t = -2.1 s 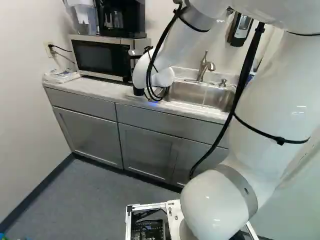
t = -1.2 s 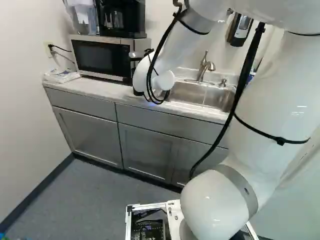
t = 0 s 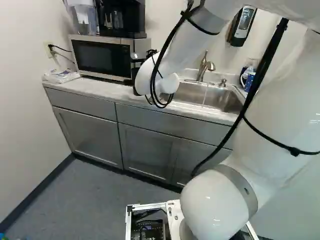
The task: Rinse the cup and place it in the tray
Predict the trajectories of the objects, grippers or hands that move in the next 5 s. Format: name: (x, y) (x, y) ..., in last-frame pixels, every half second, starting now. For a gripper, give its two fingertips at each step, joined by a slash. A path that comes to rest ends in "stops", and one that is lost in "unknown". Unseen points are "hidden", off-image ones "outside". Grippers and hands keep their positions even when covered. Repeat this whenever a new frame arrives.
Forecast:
black cup: (138, 82) (140, 81) (142, 80) (146, 76) (152, 70) (158, 68) (165, 67) (172, 67) (180, 67) (186, 67) (190, 67)
robot gripper: (126, 82)/(146, 83) (130, 80)/(147, 82) (134, 79)/(148, 80) (139, 75)/(152, 76) (145, 69)/(159, 71) (150, 66)/(164, 68) (158, 66)/(172, 68) (165, 66)/(179, 68) (173, 66)/(186, 68) (180, 66)/(193, 68) (183, 67)/(197, 68)

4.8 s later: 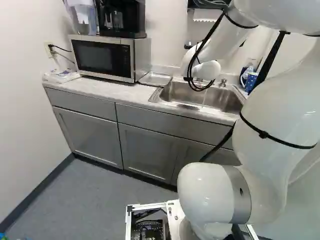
black cup: (190, 67) (190, 67) (190, 72) (190, 76) (190, 79) (190, 83) (190, 81) (189, 82) (189, 84) (189, 85) (192, 87)
robot gripper: (183, 67)/(197, 68) (183, 67)/(197, 68) (183, 71)/(197, 73) (183, 75)/(197, 77) (183, 78)/(196, 80) (182, 80)/(196, 83) (183, 80)/(196, 81) (183, 80)/(196, 82) (182, 82)/(195, 84) (182, 84)/(195, 86) (185, 86)/(198, 88)

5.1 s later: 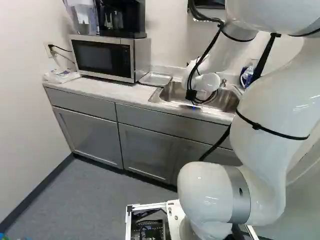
black cup: (193, 88) (200, 89) (205, 91) stops
robot gripper: (186, 86)/(199, 88) (194, 88)/(206, 90) (198, 89)/(211, 91) stops

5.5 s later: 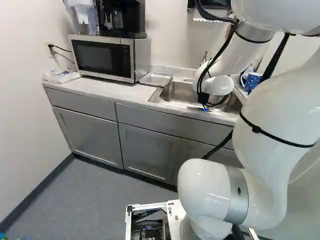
black cup: (205, 91) (205, 91) (205, 91) (205, 91) (205, 91) (205, 91) (205, 91) (203, 90) (196, 89) (190, 86) (187, 81)
robot gripper: (198, 89)/(211, 91) (198, 89)/(211, 91) (198, 89)/(211, 91) (198, 89)/(211, 91) (198, 89)/(211, 91) (198, 89)/(211, 91) (198, 89)/(211, 91) (196, 89)/(209, 91) (190, 88)/(203, 90) (184, 85)/(197, 87) (181, 80)/(194, 82)

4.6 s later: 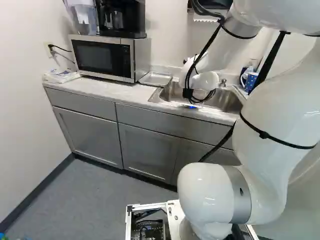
black cup: (189, 86) (187, 80) (186, 77) (186, 77) (186, 77) (186, 77) hidden hidden hidden hidden hidden
robot gripper: (182, 84)/(195, 86) (181, 79)/(194, 80) (179, 76)/(193, 78) (180, 75)/(193, 79) (180, 74)/(192, 80) (181, 72)/(191, 81) (183, 71)/(189, 81) (185, 70)/(188, 82) (187, 70)/(186, 82) (189, 70)/(184, 82) (190, 70)/(183, 82)

